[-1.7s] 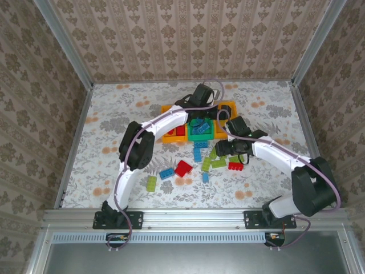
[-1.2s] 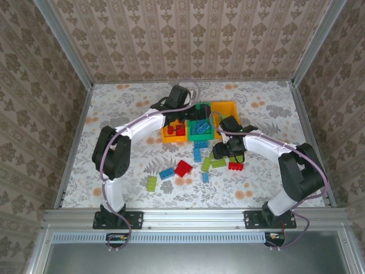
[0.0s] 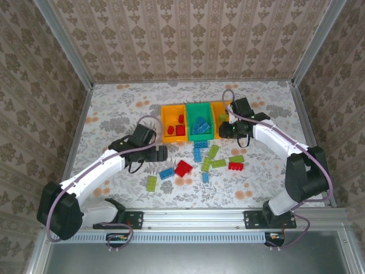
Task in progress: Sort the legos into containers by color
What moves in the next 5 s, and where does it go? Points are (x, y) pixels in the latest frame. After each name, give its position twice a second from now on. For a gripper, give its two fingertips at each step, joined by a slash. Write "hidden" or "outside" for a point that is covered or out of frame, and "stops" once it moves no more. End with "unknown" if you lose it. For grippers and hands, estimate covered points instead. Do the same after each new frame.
long green brick: (152, 183) (152, 183) (152, 183) (152, 183) (152, 180) hidden (221, 117) (226, 125) stops
robot's left gripper: (142, 154)/(162, 153) (136, 173)/(157, 174) (140, 181)/(160, 181) (143, 182)/(156, 183) (149, 178)/(155, 178) (188, 127)/(194, 128) (219, 112)/(224, 113) (218, 112)/(230, 112) (210, 116)/(227, 115) (192, 115)/(209, 113) (180, 121)/(196, 119)
robot's right gripper: (221, 134)/(227, 134) (222, 120)/(229, 121) (220, 120)/(233, 122) (222, 116)/(237, 119) (230, 129)/(245, 132) (238, 150)/(254, 156) (235, 159)/(250, 165) (230, 163)/(245, 167) (227, 163)/(243, 166) (227, 166)/(243, 167) (227, 167)/(240, 167)

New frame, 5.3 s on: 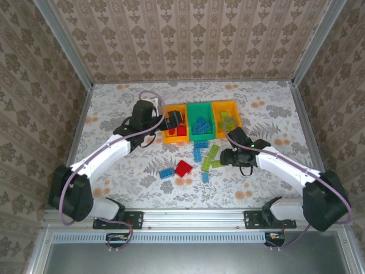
robot's left gripper: (162, 120)/(179, 116) (148, 141)/(167, 138) (143, 151)/(161, 149) (141, 151)/(160, 150) (140, 153)/(159, 151) (138, 153)/(156, 151) (139, 153)/(157, 150) (138, 154)/(157, 150) stops
robot's right gripper: (225, 160)/(237, 161) (189, 130)/(200, 132) (173, 117)/(182, 121) (170, 116)/(182, 122) (180, 136)/(195, 137) (198, 169)/(212, 167) (201, 177)/(213, 175) (205, 179)/(211, 178) (205, 166)/(210, 165) (207, 141)/(212, 141) (201, 123)/(206, 123)

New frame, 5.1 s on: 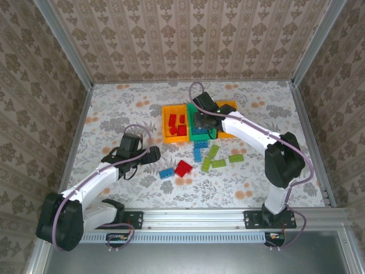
long red brick: (185, 166) (185, 166) (185, 166) (185, 166) (185, 166) (185, 166) (185, 165) (185, 162) (183, 139) (181, 122) (178, 121)
robot's right gripper: (200, 121)/(205, 121) (198, 118)/(207, 119) (190, 128)/(205, 125) (190, 159)/(203, 150) (185, 172)/(196, 160) (185, 175)/(195, 163) (186, 172)/(193, 164) (188, 168)/(192, 163) (187, 150)/(192, 146) (180, 124)/(185, 123) (172, 124)/(185, 123)

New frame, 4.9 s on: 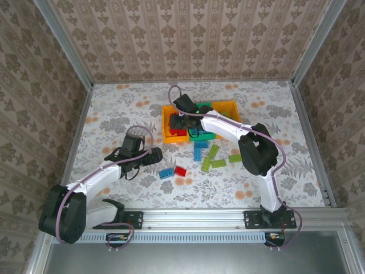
short red brick: (180, 171) (180, 171) (180, 171) (180, 171) (180, 171) (182, 169) hidden hidden (171, 129) stops
robot's left gripper: (141, 159)/(159, 154) (141, 160)/(159, 156) (141, 161)/(159, 157) (141, 162)/(159, 157) (141, 161)/(159, 157) (141, 161)/(158, 156) (141, 161)/(158, 156) (140, 162)/(158, 157) (143, 166)/(161, 163) (147, 172)/(166, 170) (154, 173)/(174, 170)
robot's right gripper: (174, 124)/(184, 123) (175, 131)/(189, 128) (184, 162)/(195, 152) (178, 178)/(186, 165) (178, 179)/(186, 166) (179, 172)/(182, 167) (180, 150)/(185, 146) (176, 125)/(182, 124) (169, 121)/(181, 120) (176, 123)/(191, 122) (197, 132)/(214, 131)

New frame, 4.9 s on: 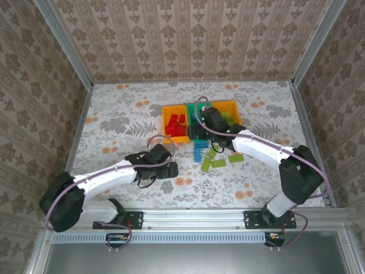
long blue brick: hidden hidden (167, 173) (169, 171) hidden hidden hidden hidden (198, 116) stops
robot's left gripper: (153, 172)/(173, 171) (155, 176)/(174, 173) (158, 174)/(174, 172) (163, 171)/(176, 169) (178, 145)/(191, 146) (191, 118)/(203, 119) (189, 116)/(207, 118) (178, 120)/(197, 121) (149, 131)/(168, 129) (145, 137)/(163, 134) (144, 139)/(161, 135)
robot's right gripper: (191, 130)/(208, 128) (217, 134)/(236, 135) (224, 138)/(243, 140) (226, 139)/(245, 142) (228, 148)/(245, 150) (228, 154)/(244, 156) (218, 158)/(234, 158) (201, 153)/(217, 151) (191, 154)/(205, 151) (191, 156)/(202, 153) (194, 150)/(200, 148)

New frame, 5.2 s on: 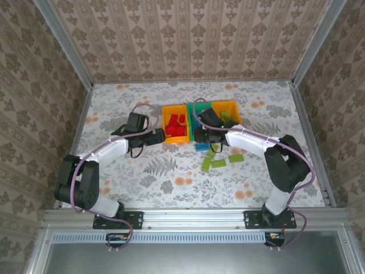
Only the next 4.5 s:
long blue brick: (202, 147) (202, 147) (202, 147) (202, 147) hidden hidden hidden hidden hidden (199, 127)
robot's left gripper: (144, 140)/(161, 136) (144, 144)/(161, 140) (144, 147)/(161, 143) (145, 146)/(162, 143) (144, 147)/(162, 144) (144, 148)/(161, 144) (144, 149)/(161, 145) (143, 149)/(161, 146) (150, 151)/(168, 149) (170, 154)/(188, 159)
robot's right gripper: (197, 137)/(203, 137) (196, 122)/(202, 123) (191, 123)/(205, 124) (193, 142)/(209, 140) (195, 149)/(211, 145) (194, 146)/(206, 143) (193, 149)/(207, 145) (194, 145)/(205, 141) (199, 120)/(211, 119) (194, 119)/(210, 118)

